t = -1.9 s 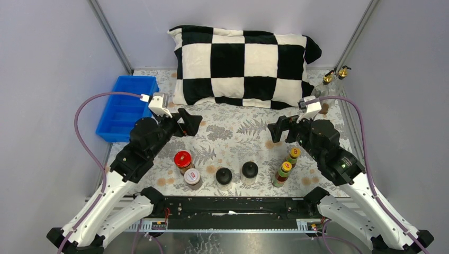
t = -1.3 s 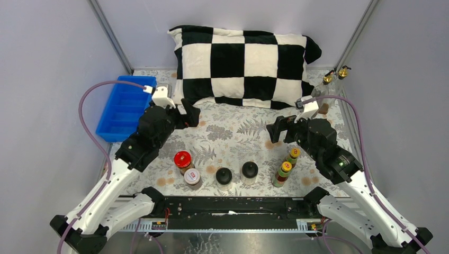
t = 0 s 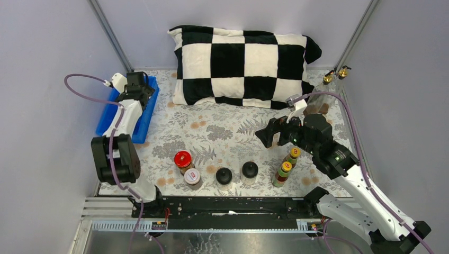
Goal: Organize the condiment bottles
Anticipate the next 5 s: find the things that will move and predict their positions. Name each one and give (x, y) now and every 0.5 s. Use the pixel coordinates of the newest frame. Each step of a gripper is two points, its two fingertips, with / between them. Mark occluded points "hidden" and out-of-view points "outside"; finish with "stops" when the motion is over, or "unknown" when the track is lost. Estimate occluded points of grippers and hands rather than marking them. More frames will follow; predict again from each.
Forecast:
blue divided bin: (128, 109) (128, 109) (128, 109) (128, 109) (127, 112) (126, 125) (149, 112) (148, 107) (150, 97) (200, 104) (221, 112)
left gripper: (145, 95)/(153, 91) (140, 99)/(147, 94) (138, 103)/(144, 97) (137, 106)/(142, 101) (138, 111)/(141, 108) (138, 126)/(141, 123) (154, 118)/(157, 115) (158, 114)/(161, 112) (159, 111)/(162, 108) (206, 118)/(210, 116) (227, 124)/(231, 123)
right gripper: (255, 133)/(267, 147) (251, 133)/(262, 146) (248, 133)/(259, 145) (247, 133)/(258, 145) (247, 135)/(257, 146) (246, 135)/(257, 147) (246, 135)/(258, 147) (246, 136)/(259, 148) (247, 136)/(260, 148) (254, 128)/(266, 142) (259, 125)/(270, 140)

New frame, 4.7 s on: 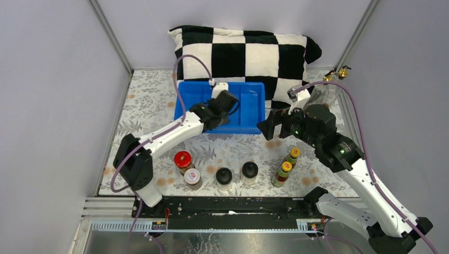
blue divided bin: (220, 107) (222, 114) (224, 119) (226, 121) (229, 122) stops
left gripper: (225, 121)/(229, 119) (228, 126)/(232, 125) (229, 130)/(233, 128) (229, 131)/(233, 130) (231, 133)/(236, 131) (234, 131)/(241, 130) (229, 109)/(237, 121) (216, 96)/(223, 117) (205, 108)/(214, 123) (201, 112)/(212, 126) (199, 112)/(211, 126)
right gripper: (257, 125)/(269, 140) (260, 126)/(271, 141) (260, 128)/(271, 142) (259, 131)/(269, 145) (258, 131)/(269, 145) (258, 132)/(269, 146) (257, 132)/(268, 146) (258, 131)/(267, 144) (261, 131)/(268, 143) (267, 132)/(272, 145) (274, 132)/(279, 143)

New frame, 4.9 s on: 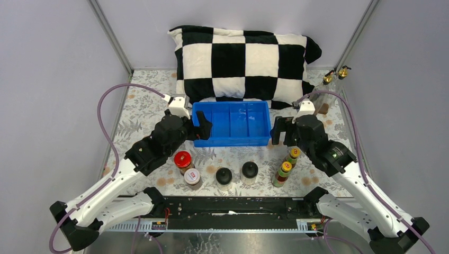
right gripper: (271, 132)/(274, 145) (284, 133)/(293, 140) (288, 136)/(299, 140) (289, 139)/(301, 142) (294, 138)/(306, 142) (293, 140)/(305, 143) (293, 144)/(306, 146) (291, 148)/(304, 150) (289, 152)/(301, 154) stops

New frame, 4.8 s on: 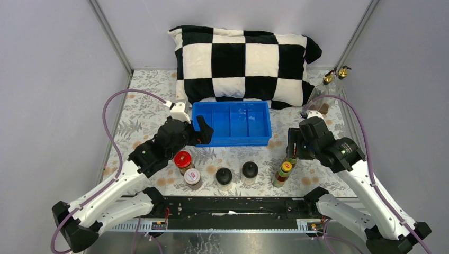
yellow-capped sauce bottle: (291, 160) (291, 160) (291, 160) (291, 160) (292, 156) (285, 142) (275, 126) (266, 110) (254, 105) (243, 101) (240, 101)
right gripper: (288, 155)/(299, 156) (291, 154)/(298, 155) (291, 153)/(298, 155) (291, 153)/(298, 154) (292, 148)/(299, 150) (285, 133)/(292, 134) (274, 116)/(281, 116) (264, 98)/(271, 99) (252, 93)/(259, 93) (240, 88)/(247, 88) (237, 89)/(244, 89)

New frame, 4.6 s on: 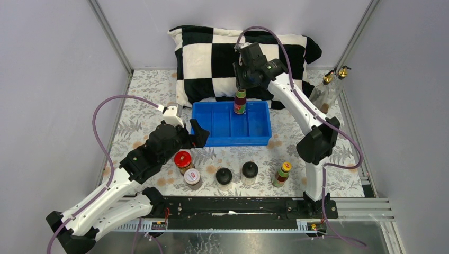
left gripper: (193, 119)/(209, 133) (193, 120)/(209, 133) (193, 120)/(209, 133) (193, 120)/(209, 133) (193, 120)/(209, 133) (193, 121)/(208, 134) (193, 120)/(209, 134) (194, 122)/(209, 137) (192, 126)/(209, 142) stops
right gripper: (237, 87)/(244, 87) (236, 90)/(244, 90) (236, 93)/(243, 92) (234, 98)/(245, 97) (234, 96)/(247, 94) (260, 114)/(271, 114) (275, 131)/(287, 131) (282, 139)/(294, 139) (281, 140)/(294, 141) (286, 148)/(300, 149) (288, 160)/(303, 161)

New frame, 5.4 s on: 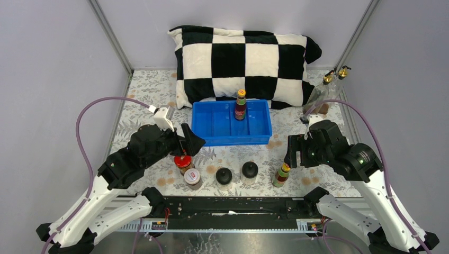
yellow-capped sauce bottle: (282, 175) (282, 175) (282, 175) (282, 175) (282, 175) (282, 174) (279, 166) (277, 159) (278, 159) (276, 152) (270, 141)
right gripper: (288, 166)/(303, 166) (284, 172)/(296, 170) (282, 174)/(291, 172) (282, 171)/(289, 170) (282, 169)/(289, 169) (282, 167)/(289, 167) (279, 158)/(286, 159) (277, 151)/(284, 152) (277, 150)/(284, 151) (275, 142)/(282, 144) (268, 131)/(275, 133)

